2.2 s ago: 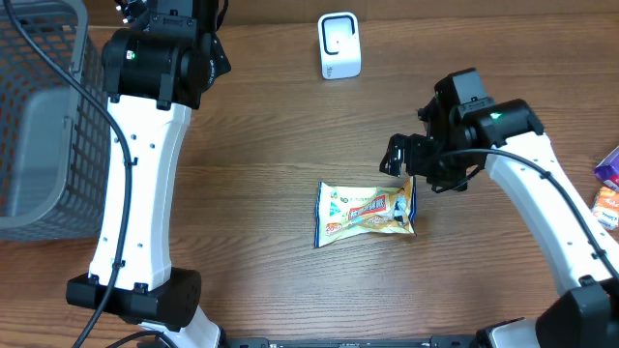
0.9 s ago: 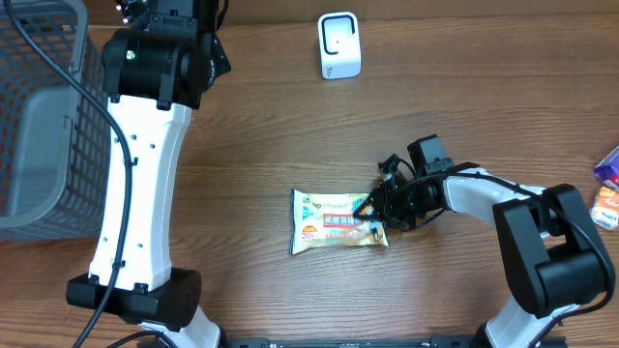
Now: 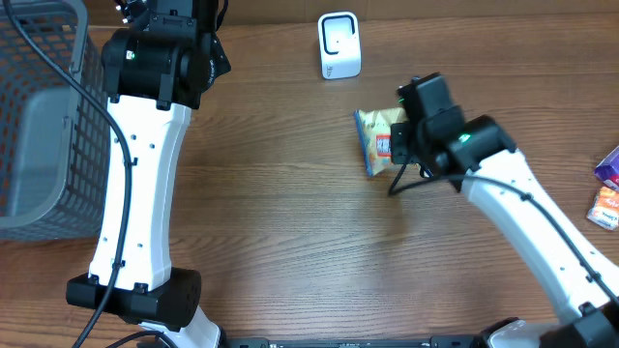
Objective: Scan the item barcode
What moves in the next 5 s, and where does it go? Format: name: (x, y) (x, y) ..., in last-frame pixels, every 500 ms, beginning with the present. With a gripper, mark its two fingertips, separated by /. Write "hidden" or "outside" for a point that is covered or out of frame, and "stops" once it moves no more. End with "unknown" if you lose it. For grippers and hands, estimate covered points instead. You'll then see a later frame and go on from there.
pale yellow snack bag: (395, 141) (369, 153) (353, 178) (337, 203) (329, 209) (324, 210) (318, 212) (337, 209) (377, 184) stops
robot's right gripper: (408, 140)/(410, 139) (376, 149)/(377, 149) (311, 221)/(330, 199) (255, 245)/(303, 225) (319, 165)/(365, 185) (341, 193)/(380, 219) (336, 212)/(356, 224) (351, 200)/(360, 199) (368, 149)/(411, 130) (352, 154)/(398, 178) (370, 163)/(396, 204)

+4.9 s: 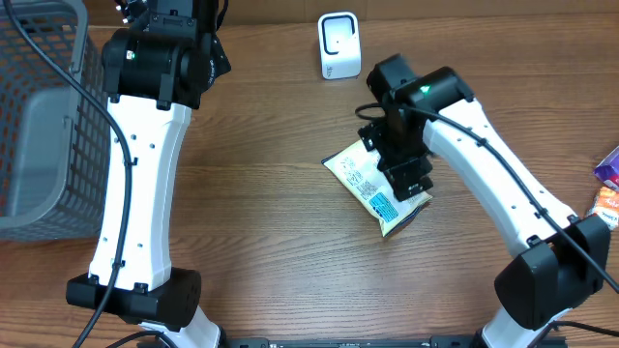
pale yellow snack bag: (377, 184) (377, 184) (377, 184) (377, 184) (379, 183) (379, 180) (377, 170) (383, 166) (383, 166) (383, 166) (377, 164)
robot's right gripper: (371, 155)/(397, 197) (321, 209)/(362, 236) (327, 230)/(370, 251) (356, 196)/(400, 208) (366, 183)/(410, 186) (319, 217)/(362, 218) (353, 209)/(396, 212) (368, 244)/(413, 260) (396, 183)/(432, 210) (400, 167)/(432, 193) (386, 169)/(415, 196)

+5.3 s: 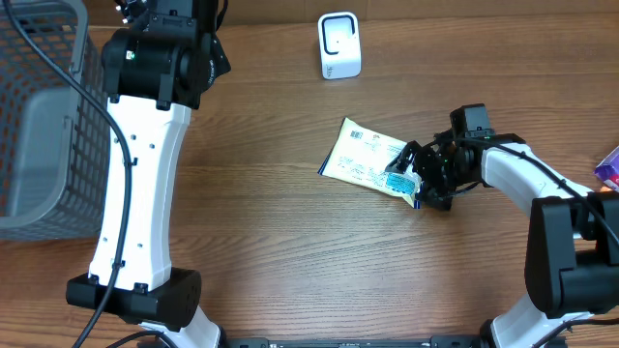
pale yellow snack bag: (373, 162) (374, 163) (372, 162) (354, 164) (362, 162) (376, 177) (381, 188) (382, 190) (374, 194) (376, 177) (386, 171)
robot's right gripper: (387, 172)/(416, 198) (421, 162)/(448, 187) (400, 154)/(416, 171) (384, 185)/(385, 186) (392, 181)/(392, 181) (410, 188)/(410, 188) (405, 199)/(433, 209) (399, 179)/(420, 187) (387, 212)/(388, 213) (387, 197)/(387, 197) (396, 161)/(396, 161)

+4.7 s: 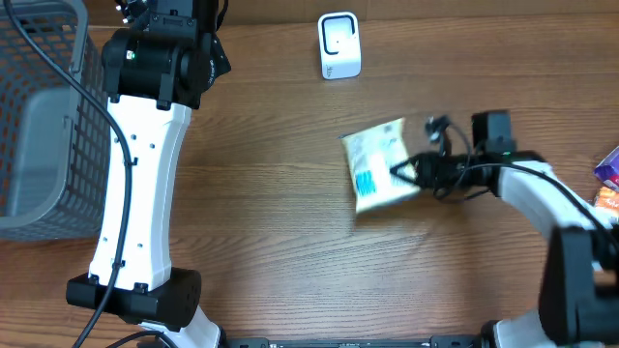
pale yellow snack bag: (380, 165) (390, 174) (389, 185) (388, 195) (383, 198) (366, 197) (363, 203) (368, 153) (381, 89) (393, 37) (372, 29)
robot's right gripper: (392, 168)/(392, 168) (395, 173)/(395, 173) (403, 199)/(403, 199) (394, 208)/(394, 208) (391, 205)/(391, 205) (389, 211)/(389, 211) (392, 216)/(392, 216) (370, 134)/(370, 134) (393, 76)/(393, 76) (386, 41)/(386, 41) (365, 37)/(365, 37)

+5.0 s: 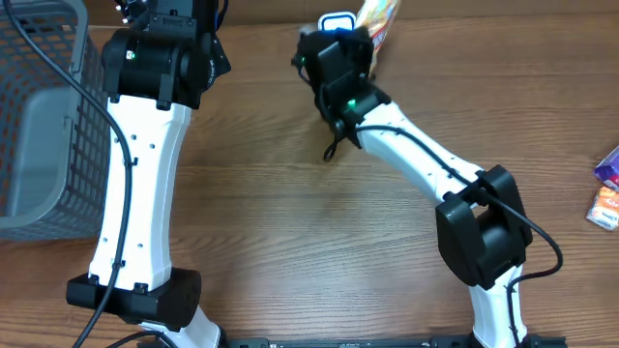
pale yellow snack bag: (372, 29) (380, 51) (377, 63) (369, 66) (364, 68) (352, 59) (376, 48) (454, 34) (493, 60) (530, 110) (551, 125)
robot's right gripper: (365, 37)/(365, 37) (375, 64)/(375, 64) (366, 71)/(366, 71) (358, 79)/(358, 79) (351, 81)/(351, 81) (342, 80)/(342, 80) (350, 59)/(350, 59) (449, 14)/(449, 14) (510, 74)/(510, 74) (550, 135)/(550, 135) (596, 146)/(613, 157)

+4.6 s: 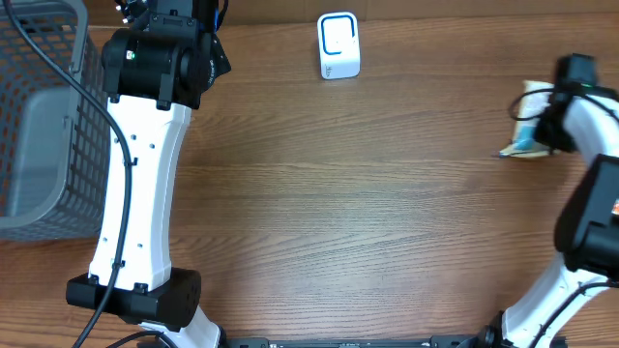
pale yellow snack bag: (538, 121) (555, 127) (572, 132) stops
robot's left gripper: (140, 78)/(197, 55) (140, 78)/(197, 55) (140, 75)/(197, 51) outside outside outside/(85, 90) outside/(16, 227) outside/(28, 345) outside/(45, 326) outside/(20, 345) (26, 249)/(104, 224)
robot's right gripper: (568, 145)/(568, 145) (603, 126)/outside outside outside outside outside outside (590, 214)/outside outside outside (508, 239)/(597, 208)

